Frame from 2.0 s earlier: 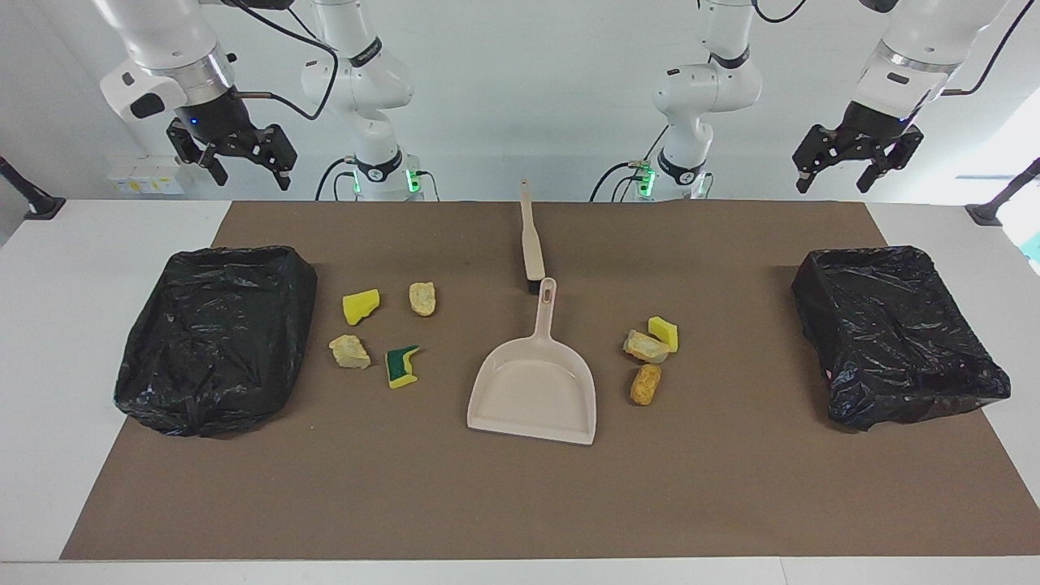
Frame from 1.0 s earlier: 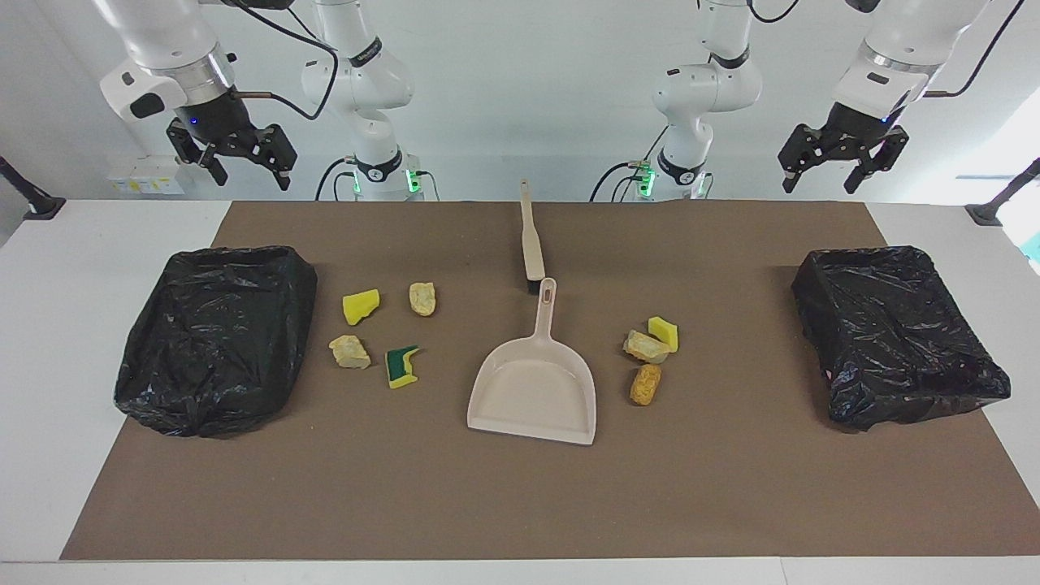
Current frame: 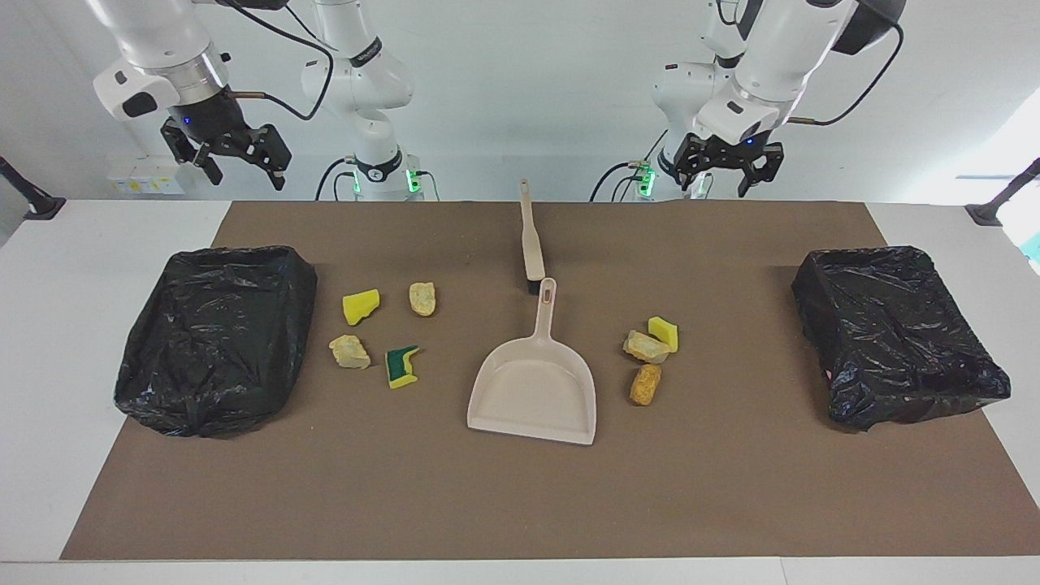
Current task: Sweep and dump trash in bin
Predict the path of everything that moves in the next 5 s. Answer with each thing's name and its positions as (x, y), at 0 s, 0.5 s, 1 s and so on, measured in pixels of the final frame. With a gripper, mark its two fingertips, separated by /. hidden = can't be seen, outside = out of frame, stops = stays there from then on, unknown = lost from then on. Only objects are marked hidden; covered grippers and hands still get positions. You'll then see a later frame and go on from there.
beige hand brush: (531, 245) (531, 245) (531, 245) (531, 245) (531, 245) (530, 244) (545, 236) (605, 228) (674, 246) (716, 281) (731, 297)
robot's left gripper: (686, 188)/(739, 193) (581, 187)/(628, 192) (523, 194)/(563, 197) (505, 203)/(542, 207) (504, 208)/(540, 211) (514, 209)/(535, 211) (546, 202)/(557, 203) (609, 175)/(621, 176) (664, 193)/(676, 193) (695, 232)/(708, 231) (706, 248)/(718, 247)
robot's right gripper: (220, 181)/(278, 186) (203, 196)/(264, 201) (235, 214)/(293, 220) (301, 236)/(355, 236) (333, 252)/(385, 250) (374, 295)/(425, 291) (419, 309)/(469, 310) (459, 314)/(507, 317) (524, 316)/(569, 321) (531, 312)/(566, 316) (528, 312)/(551, 315)

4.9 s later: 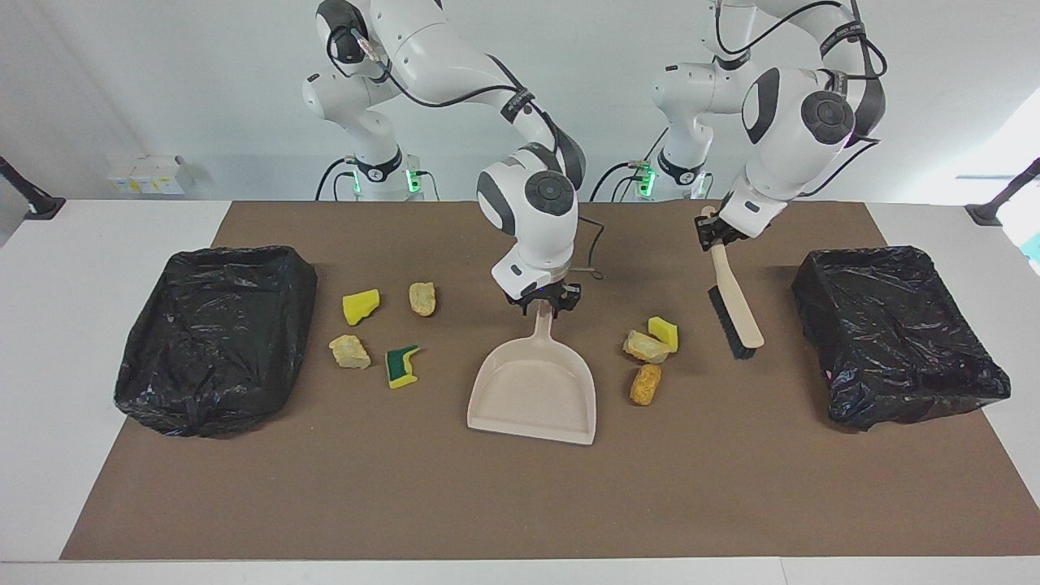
beige dustpan: (535, 382) (535, 380) (498, 371) (494, 353) (500, 344) (516, 344) (523, 343) (525, 343) (525, 343) (525, 343) (502, 350)
beige hand brush: (731, 297) (731, 297) (741, 307) (713, 319) (690, 329) (667, 333) (625, 328) (584, 311) (577, 283) (611, 289) (624, 294)
yellow sponge piece: (663, 333) (663, 333) (663, 333) (663, 333) (659, 335) (640, 337) (599, 332) (553, 321) (547, 311) (548, 309) (527, 314)
tan bread chunk: (645, 346) (645, 346) (645, 346) (645, 346) (644, 347) (630, 347) (591, 344) (548, 337) (536, 334) (534, 332) (512, 336)
orange-brown nugget: (645, 384) (645, 384) (645, 384) (645, 384) (645, 384) (638, 384) (612, 382) (578, 380) (565, 378) (561, 377) (539, 383)
robot's left gripper: (706, 248)/(718, 247) (706, 248)/(718, 247) (709, 260)/(721, 257) (681, 283)/(692, 280) (668, 286)/(679, 284) (646, 290)/(658, 290) (610, 287)/(621, 287) (570, 272)/(582, 274) (567, 239)/(579, 241) (595, 238)/(608, 239) (613, 251)/(625, 251)
robot's right gripper: (525, 312)/(555, 316) (529, 309)/(543, 310) (448, 303)/(463, 296) (413, 316)/(420, 302) (421, 338)/(424, 324) (445, 343)/(446, 329) (454, 341)/(455, 328) (455, 341)/(457, 328) (455, 341)/(457, 328) (454, 342)/(456, 329) (437, 350)/(439, 337)

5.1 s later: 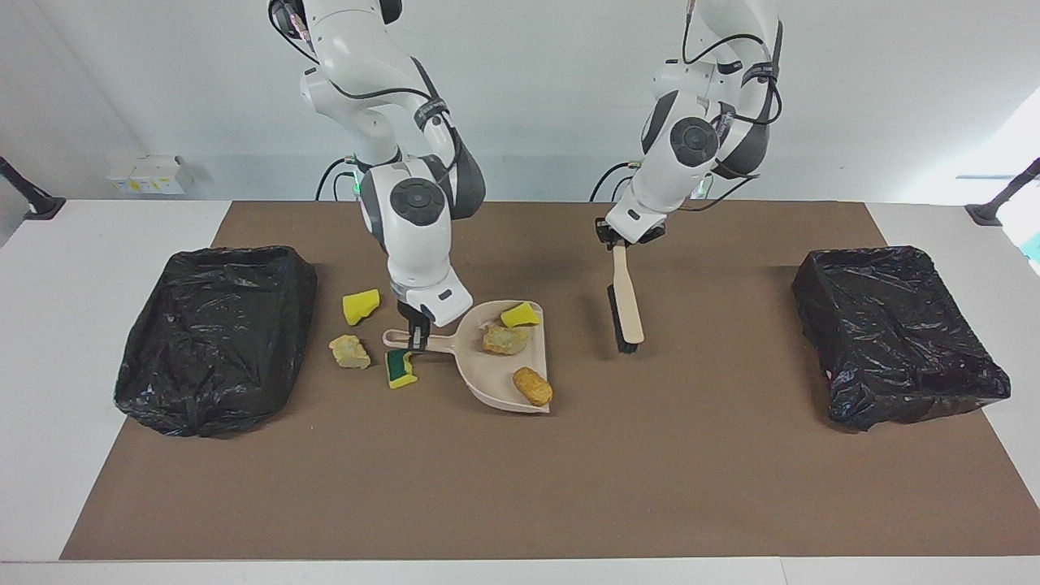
beige dustpan: (494, 353) (422, 339) (304, 323) (208, 301) (160, 293) (151, 286) (130, 260) (204, 287) (282, 328) (362, 365) (436, 392)
beige hand brush: (624, 294) (575, 256) (558, 256) (554, 260) stops
yellow sponge piece: (520, 315) (454, 297) (335, 286) (243, 269) (214, 270) (232, 281) (232, 280) hidden (232, 280) stops
tan bread chunk: (504, 338) (438, 322) (319, 308) (228, 288) (199, 289) (214, 302) (210, 305) hidden (210, 305) stops
orange-brown nugget: (531, 385) (464, 371) (341, 355) (243, 333) (207, 331) (224, 337) (223, 338) hidden (223, 338) stops
robot's left gripper: (611, 249)/(622, 249) (558, 209)/(570, 209) (541, 217)/(551, 217) (540, 222)/(551, 222) (540, 227)/(551, 227) (535, 229)/(558, 228) (539, 240)/(578, 237) (583, 251)/(625, 248) (636, 253)/(681, 253) (713, 244)/(760, 248) (750, 207)/(803, 210)
robot's right gripper: (423, 352)/(424, 338) (341, 339)/(343, 324) (218, 330)/(222, 315) (100, 289)/(107, 275) (57, 266)/(66, 251) (49, 250)/(59, 236) (15, 209)/(25, 196) (104, 240)/(118, 229) (232, 255)/(251, 248) (341, 287)/(359, 284) (435, 313)/(451, 313)

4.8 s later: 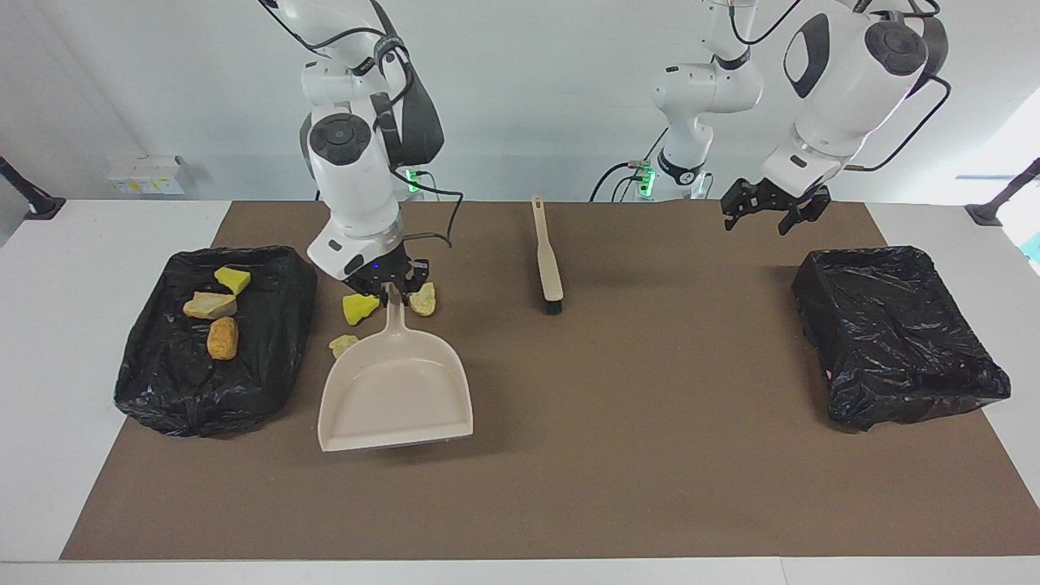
beige dustpan: (395, 385) (483, 401) (529, 411) stops
beige hand brush: (549, 265) (549, 265) (549, 265) (549, 265) (549, 265) (549, 265) (548, 264) (546, 263) (492, 270) (428, 280) (346, 295)
robot's left gripper: (731, 227)/(781, 230) (769, 188)/(824, 190) (786, 198)/(841, 198) (790, 201)/(846, 200) (793, 217)/(849, 217) (769, 242)/(825, 244) (716, 271)/(772, 277) (657, 311)/(711, 315) (593, 331)/(644, 336) (551, 330)/(600, 338) (517, 336)/(562, 344)
robot's right gripper: (388, 304)/(405, 302) (484, 322)/(500, 322) (531, 340)/(547, 340) (522, 328)/(568, 329) (529, 266)/(571, 264) (525, 230)/(563, 229) (531, 223)/(548, 223) (536, 222)/(546, 222) (515, 218)/(526, 219) (439, 232)/(450, 236) (362, 245)/(373, 250)

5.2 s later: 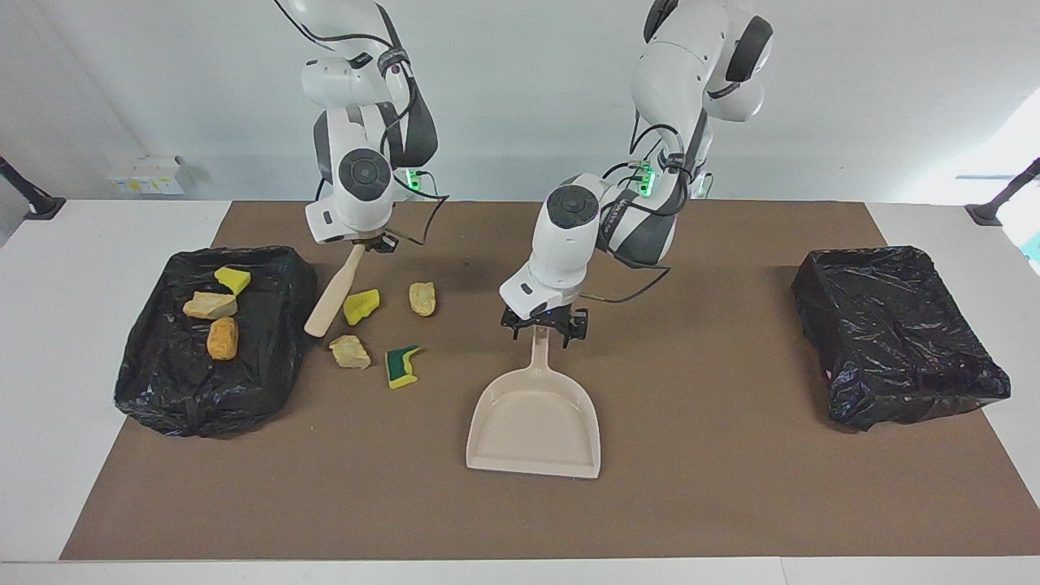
beige dustpan: (535, 414) (535, 416) (547, 421) (592, 382) (599, 345) (604, 308) (585, 302) (573, 301) stops
beige hand brush: (335, 289) (360, 291) (413, 302) (408, 298) (379, 324) (349, 351) (395, 348) (469, 330) (454, 325) (402, 329) (372, 329)
yellow sponge piece: (361, 305) (375, 301) (429, 310) (429, 321) (427, 321) (424, 320) (424, 320) (447, 319) (457, 323) stops
pale oval bread piece: (422, 297) (422, 297) (446, 299) stops
pale bread chunk: (349, 351) (351, 354) (356, 364) (356, 364) (356, 363) (356, 362) (380, 361) (412, 349) (394, 357) (397, 355) (402, 354)
green and yellow sponge piece: (401, 366) (401, 366) (409, 375) (413, 379) (413, 379) (413, 379) (436, 368) (494, 337) (514, 335) stops
robot's left gripper: (518, 337)/(563, 344) (536, 333)/(560, 336) (558, 333)/(573, 336) (619, 295)/(635, 301) (670, 255)/(683, 264) (665, 250)/(675, 260) (646, 256)/(655, 267) (635, 259)/(642, 269) stops
robot's right gripper: (357, 242)/(368, 247) (381, 243)/(391, 248) (423, 254)/(435, 256) (417, 242)/(429, 245) (355, 263)/(368, 265) (326, 297)/(339, 296) (363, 306)/(375, 301) (435, 288)/(446, 283) (443, 271)/(454, 267) (359, 287)/(371, 285) (368, 279)/(380, 278)

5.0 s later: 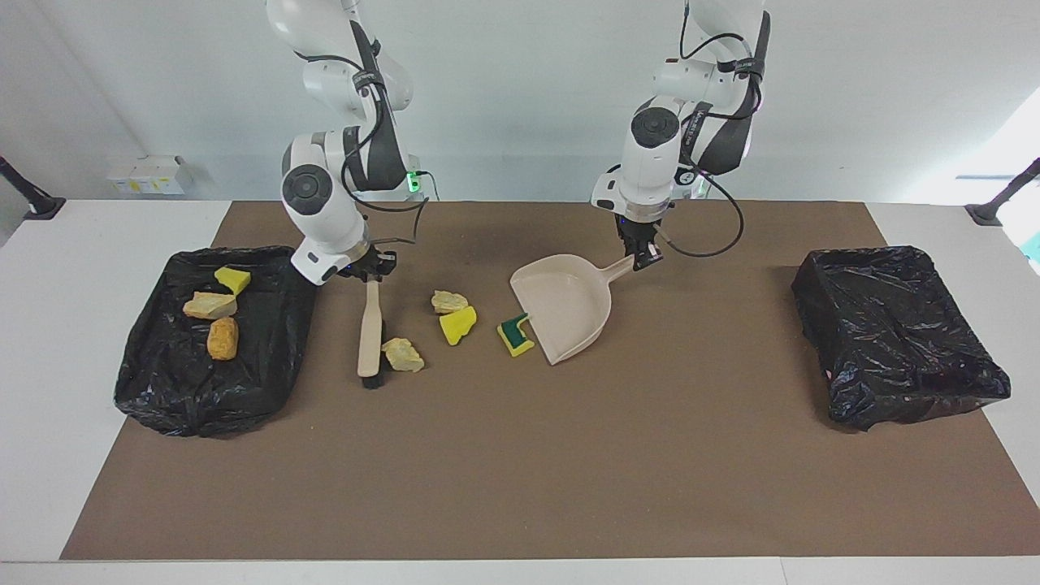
beige dustpan: (567, 301) (567, 301) (567, 301) (568, 301) (569, 302) (567, 294) (567, 289) (569, 291) (579, 304) (595, 318) (632, 330)
beige hand brush: (371, 330) (404, 319) (484, 312) (523, 297) (495, 273) (463, 268) (491, 276) (538, 273) (509, 264) (492, 256) (517, 250)
yellow sponge piece: (457, 323) (457, 323) (508, 311) (568, 291) (564, 288) (564, 280) (565, 274) (576, 269) (578, 282) (587, 295) (619, 305)
pale oval bread piece: (450, 302) (450, 302) (488, 290) (497, 288) (497, 289) (497, 289) (517, 293) (562, 287) (563, 302) (572, 317) (608, 332)
pale bread chunk: (401, 354) (424, 349) (505, 343) (555, 334) (541, 332) (530, 322) (531, 320) (574, 313) (586, 326) (605, 339) (648, 349)
green and yellow sponge piece: (515, 335) (515, 335) (537, 335) (585, 321) (586, 317) (581, 310) (579, 305) (588, 293) (596, 305) (612, 316) (652, 325)
robot's left gripper: (630, 259)/(638, 269) (630, 259)/(638, 269) (631, 259)/(638, 269) (631, 260)/(638, 270) (631, 260)/(639, 270) (634, 260)/(640, 271) (636, 260)/(640, 271) (636, 260)/(641, 271) (635, 260)/(642, 270) (645, 264)/(655, 273) (692, 263)/(706, 270)
robot's right gripper: (367, 279)/(378, 279) (403, 270)/(414, 270) (472, 267)/(483, 266) (527, 259)/(537, 256) (488, 225)/(500, 223) (454, 219)/(465, 219) (476, 234)/(486, 233) (534, 232)/(544, 230) (497, 219)/(508, 218) (475, 210)/(486, 208) (514, 207)/(525, 206)

